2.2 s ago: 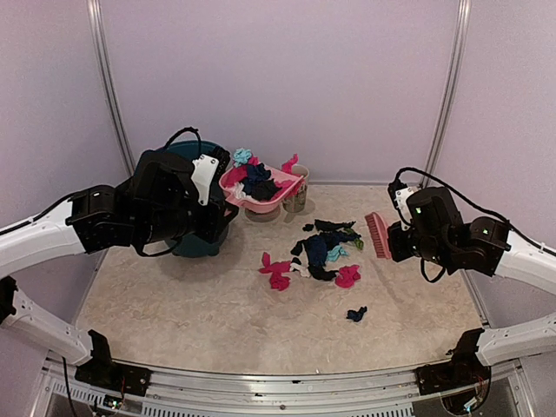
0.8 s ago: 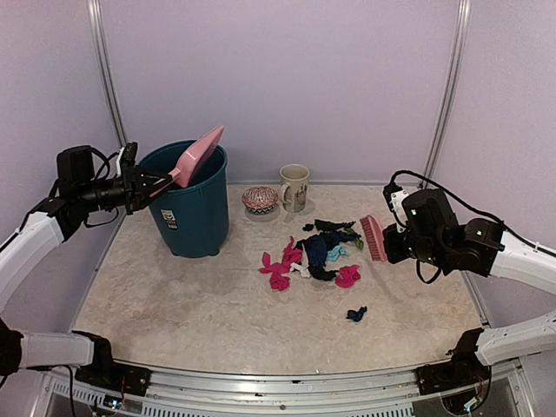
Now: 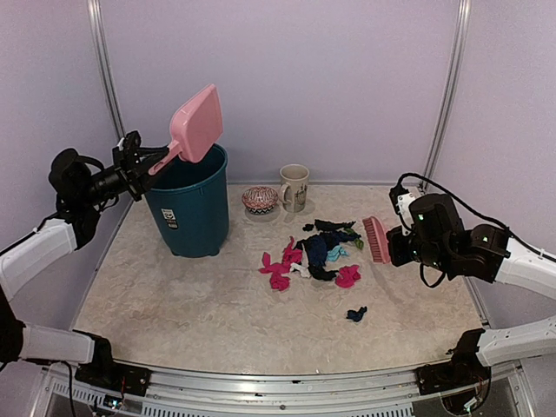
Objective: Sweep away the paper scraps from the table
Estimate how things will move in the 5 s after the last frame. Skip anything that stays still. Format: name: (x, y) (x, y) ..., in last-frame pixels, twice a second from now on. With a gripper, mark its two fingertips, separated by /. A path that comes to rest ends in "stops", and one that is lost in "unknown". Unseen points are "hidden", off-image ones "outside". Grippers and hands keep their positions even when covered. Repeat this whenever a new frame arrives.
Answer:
pink dustpan: (194, 125) (189, 127) (185, 130) (182, 133) (180, 135) (183, 121) (197, 120) (213, 134) (221, 155) (217, 159) (207, 164)
pink hand brush: (381, 240) (382, 239) (383, 238) (384, 237) (385, 236) (386, 235) (383, 235) (375, 228) (364, 218) stops
robot's left gripper: (171, 160)/(167, 152) (164, 156)/(160, 148) (159, 157)/(156, 149) (165, 166)/(163, 158) (164, 162)/(163, 154) (161, 152)/(161, 145) (166, 145)/(169, 140) (187, 158)/(193, 157) (192, 179)/(200, 180) (188, 176)/(195, 177) (177, 186)/(185, 187)
robot's right gripper: (390, 234)/(391, 234) (391, 233)/(393, 232) (394, 231)/(395, 230) (394, 233)/(395, 232) (395, 232)/(397, 231) (396, 232)/(398, 231) (394, 232)/(396, 232) (387, 225)/(388, 224) (376, 215)/(378, 214) (359, 210)/(360, 209) (358, 203)/(358, 201)

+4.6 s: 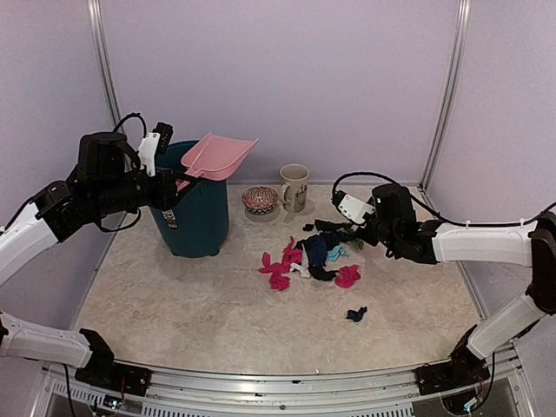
pink dustpan: (215, 158) (203, 166) (201, 163) (200, 162) (200, 162) (199, 162) (199, 162) (199, 162) (198, 162) (198, 162) (193, 159)
pink hand brush: (361, 219) (360, 217) (352, 222) (345, 239) (345, 231) (324, 221) (302, 231) (296, 250) (298, 265) (285, 229) (255, 258)
pronged magenta scrap: (275, 272) (275, 272) (275, 272) (275, 272) (272, 273) (270, 274) (270, 274) (271, 277) (272, 290) stops
pointed magenta scrap: (291, 254) (291, 254) (291, 254) (288, 254) (286, 256) (285, 256) (285, 257) (286, 264) (291, 283) (293, 279) (293, 279)
large navy scrap: (314, 251) (314, 251) (314, 251) (308, 261) (302, 268) (300, 270) (300, 271) (299, 277) (297, 295) stops
white scrap: (300, 269) (300, 269) (300, 269) (294, 273) (287, 276) (283, 277) (283, 277) (284, 281) (286, 295) stops
light blue scrap: (336, 253) (336, 253) (336, 253) (338, 268) (340, 279) (341, 282) stops
green scrap: (353, 238) (353, 238) (353, 238) hidden (352, 262) (352, 262) (352, 262) (352, 262) hidden (352, 262) hidden
crumpled black scrap: (322, 274) (322, 274) (322, 274) (322, 285) (321, 292) (321, 295) (321, 295) (322, 295) stops
long black scrap: (333, 226) (333, 226) (333, 227) (329, 246) (327, 254) (327, 255) (327, 256) (325, 258) (320, 259) (320, 259) hidden
twisted dark navy scrap: (337, 238) (337, 238) (337, 238) (331, 255) (328, 264) (328, 268) (328, 268) (327, 270) (325, 277) stops
tiny black scrap: (308, 228) (308, 228) (308, 228) (300, 235) (298, 236) (298, 236) hidden hidden hidden (302, 273) hidden
robot's left gripper: (186, 179)/(194, 181) (177, 186)/(184, 187) (174, 184)/(181, 185) (173, 184)/(181, 185) (173, 184)/(181, 185) (173, 184)/(180, 185) (172, 184)/(180, 185) (172, 184)/(179, 184) (172, 184)/(179, 184) (172, 184)/(179, 184) (168, 182)/(176, 183)
robot's right gripper: (360, 211)/(361, 210) (353, 207)/(353, 205) (340, 223)/(340, 222) (335, 239)/(335, 238) (341, 237)/(342, 236) (316, 217)/(317, 215) (294, 231)/(294, 229) (290, 254)/(290, 252) (312, 263)/(312, 262) (303, 227)/(303, 225) (269, 253)/(270, 252)

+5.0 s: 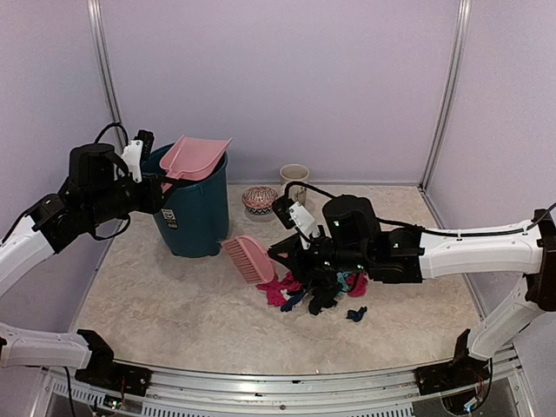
pink dustpan: (193, 159) (199, 161) (222, 170) (253, 212) (263, 256) (265, 298) (264, 313) (269, 310) (273, 306) (276, 304) (277, 304)
pink hand brush: (255, 259) (261, 267) (294, 280) (318, 259) (347, 221) (371, 216) (363, 235) (339, 249) (315, 263) (305, 265) (325, 247)
pronged magenta scrap: (272, 290) (274, 291) hidden (301, 288) (298, 288) (298, 288) (294, 289) (284, 292) (274, 296) (267, 298) (267, 297)
pointed magenta scrap: (293, 279) (293, 279) hidden (303, 270) (304, 269) (304, 269) (300, 272) (289, 280) (277, 287) (269, 293) (271, 292)
large navy scrap: (298, 294) (298, 294) (314, 295) (321, 289) (321, 285) (321, 285) (319, 289) (310, 299) (302, 310) (296, 317) (298, 314)
white scrap: (286, 295) (286, 295) (305, 303) (313, 295) (315, 293) (315, 293) (315, 293) hidden hidden hidden hidden
light blue scrap: (342, 282) (342, 282) (343, 285) (347, 281) (348, 280) (348, 280) (347, 282) (341, 287) (336, 292) (332, 295) (332, 295)
green scrap: hidden hidden hidden (353, 262) (353, 262) (353, 262) (353, 262) hidden hidden hidden (314, 282)
crumpled black scrap: (323, 299) (323, 299) (327, 296) (333, 294) (334, 294) (334, 294) (335, 296) (336, 301) (336, 307) stops
long black scrap: hidden hidden hidden (325, 256) (323, 255) (323, 255) (320, 258) (310, 267) (300, 276) (294, 283) (295, 283)
twisted dark navy scrap: (324, 275) (324, 275) (328, 276) (334, 271) (334, 268) (334, 268) (330, 272) (319, 281) (307, 291) (299, 297) (301, 295)
tiny black scrap: hidden hidden hidden hidden (307, 257) (307, 257) (302, 259) (289, 266) (275, 272) (266, 277) (268, 279)
robot's left gripper: (168, 182)/(176, 183) (173, 184)/(181, 185) (189, 193)/(196, 196) (220, 229)/(228, 234) (227, 265)/(235, 270) (234, 307)/(241, 314) (238, 318)/(245, 324) (247, 313)/(254, 318) (250, 308)/(257, 313) (251, 311)/(258, 317) (251, 313)/(258, 318)
robot's right gripper: (269, 253)/(270, 252) (276, 256)/(278, 256) (308, 268)/(309, 268) (338, 251)/(339, 252) (364, 205)/(365, 205) (384, 206)/(386, 206) (358, 227)/(359, 226) (323, 248)/(324, 247) (301, 267)/(302, 265) (308, 261)/(308, 259) (334, 236)/(335, 234)

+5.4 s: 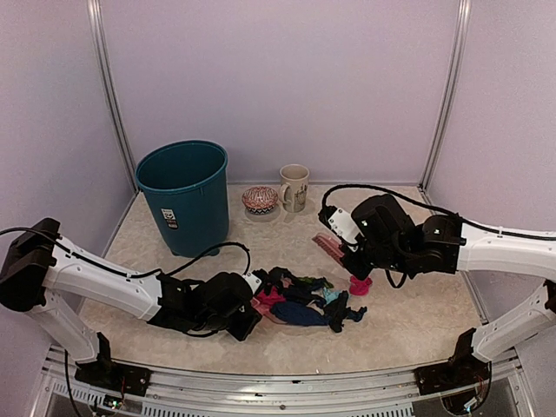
pink dustpan: (278, 302) (279, 293) (282, 269) (282, 232) (260, 186) (222, 156) (195, 151) (188, 147) (182, 128) (183, 120) (183, 118)
pink hand brush: (335, 250) (354, 238) (373, 227) (381, 225) (380, 226) (376, 227) (374, 227) (373, 228) (374, 228) (373, 229) (368, 231)
pronged magenta scrap: (268, 296) (273, 287) (277, 263) (273, 227) (246, 182) (206, 153) (183, 161) (178, 182) hidden hidden hidden
pointed magenta scrap: (272, 291) (277, 282) (280, 255) (273, 219) (242, 176) (207, 147) hidden hidden (175, 162) hidden hidden
large navy scrap: (299, 314) (302, 305) (306, 282) (304, 246) (283, 197) (257, 206) (247, 245) stops
long black scrap: (295, 281) (299, 269) (314, 253) (321, 219) (308, 221) (298, 242) stops
twisted dark navy scrap: (301, 294) (309, 283) (307, 272) (300, 267) stops
tiny black scrap: (268, 278) (271, 271) (278, 248) (276, 214) (252, 170) (211, 141) hidden hidden hidden hidden hidden
robot's left gripper: (252, 312)/(259, 317) (258, 304)/(265, 309) (261, 284)/(269, 290) (259, 253)/(268, 258) (235, 205)/(245, 209) (194, 167)/(203, 167) (162, 175)/(166, 170) (166, 175)/(165, 168) (164, 158)/(161, 150) (164, 155)/(161, 147) (162, 151)/(161, 143)
robot's right gripper: (341, 248)/(343, 246) (357, 237)/(359, 236) (389, 221)/(390, 220) (391, 227)/(393, 226) (390, 228)/(392, 228) (385, 227)/(387, 226) (383, 228)/(385, 227) (382, 229)/(384, 228) (384, 229)/(386, 228) (383, 229)/(385, 228) (377, 232)/(379, 231)

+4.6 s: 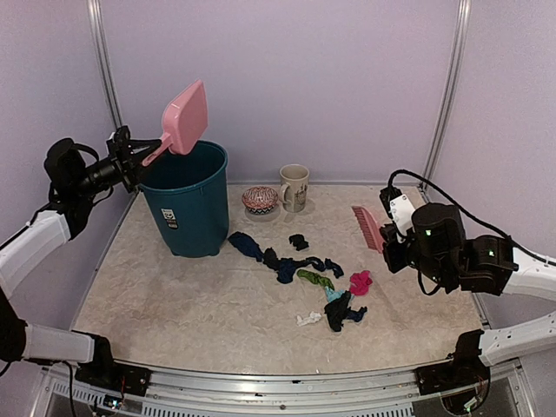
pink dustpan: (183, 120) (183, 117) (194, 126) (211, 145) (230, 165) (238, 175) (239, 179) stops
pink hand brush: (373, 229) (368, 231) (354, 231) (333, 229) (311, 242) (298, 257) (290, 239) (267, 232) (268, 246) (285, 275) (311, 243)
large navy scrap: (246, 245) (246, 245) (246, 245) (246, 245) (246, 245) (246, 245) (246, 245) (246, 245) (248, 251) (268, 288) (269, 293)
twisted dark navy scrap: (296, 266) (296, 266) (296, 266) (296, 266) (296, 266) (296, 266) (296, 266) (296, 266) (296, 267) (303, 279) (304, 281)
robot's left gripper: (162, 152)/(160, 144) (161, 149)/(160, 141) (164, 151)/(166, 146) (176, 168)/(183, 167) (197, 189)/(204, 192) (203, 195)/(210, 199) (203, 201)/(210, 205) stops
robot's right gripper: (382, 230)/(384, 229) (377, 232)/(378, 231) (362, 232)/(364, 231) (342, 229)/(343, 227) (326, 248)/(326, 246) (315, 262)/(316, 260) (296, 246)/(296, 244) (267, 237)/(267, 235) (269, 254)/(269, 252) (290, 278)/(289, 276) (319, 253)/(320, 251)

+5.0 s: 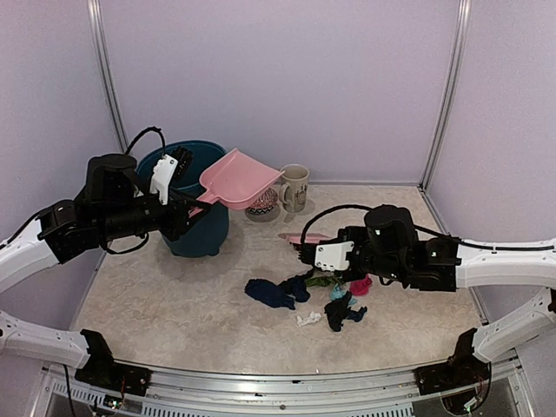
pink dustpan: (237, 181) (239, 186) (241, 187) (242, 188) (237, 184) (232, 179) (229, 176) (231, 178) (256, 196) (248, 240) (250, 271)
pink hand brush: (314, 239) (318, 236) (306, 252) (297, 251) (280, 244) (253, 269) (258, 276) (311, 261) (318, 249) (305, 304) (324, 288)
large navy scrap: (269, 294) (269, 294) (269, 294) (269, 294) (269, 294) (271, 294) (275, 294) (309, 291) (306, 286) (304, 278) (304, 272)
white scrap: (308, 319) (308, 319) (308, 319) (308, 319) (308, 319) (308, 319) (308, 319) (309, 319) (309, 319) hidden (337, 308)
green scrap: (324, 281) (324, 281) (324, 281) (324, 281) (324, 281) (324, 281) (324, 281) (338, 277) (342, 276) (336, 276) (347, 276)
small navy scrap: (356, 314) (356, 314) (356, 314) (356, 314) (356, 314) (356, 314) (356, 314) (356, 314) (356, 314) (356, 314) (368, 315)
crumpled black scrap: (337, 311) (337, 311) (337, 311) (337, 311) (337, 311) (337, 311) (337, 311) (337, 311) (337, 311) (337, 311) (349, 308)
long black scrap: (298, 242) (296, 246) (290, 258) (284, 268) (281, 272) (281, 272) (283, 273) hidden hidden (320, 268) hidden
twisted dark navy scrap: (304, 281) (304, 281) (304, 281) (304, 281) (304, 281) (304, 281) (304, 281) (324, 274) (328, 272) (321, 275) hidden
robot's left gripper: (202, 203)/(209, 207) (206, 207)/(213, 212) (206, 208)/(213, 212) (207, 208)/(214, 213) (204, 206)/(211, 210) (198, 201)/(205, 205) (195, 199)/(203, 203) (198, 201)/(205, 205) (218, 215)/(225, 220) (211, 259)/(217, 265) (211, 282)/(217, 287)
robot's right gripper: (322, 246)/(322, 244) (322, 236)/(322, 234) (305, 247)/(306, 246) (306, 264)/(306, 262) (304, 236)/(305, 235) (267, 264)/(268, 263) (272, 266)/(273, 266) (325, 252)/(326, 252) (339, 240)/(340, 240) (318, 302)/(318, 302) (342, 270)/(343, 270)

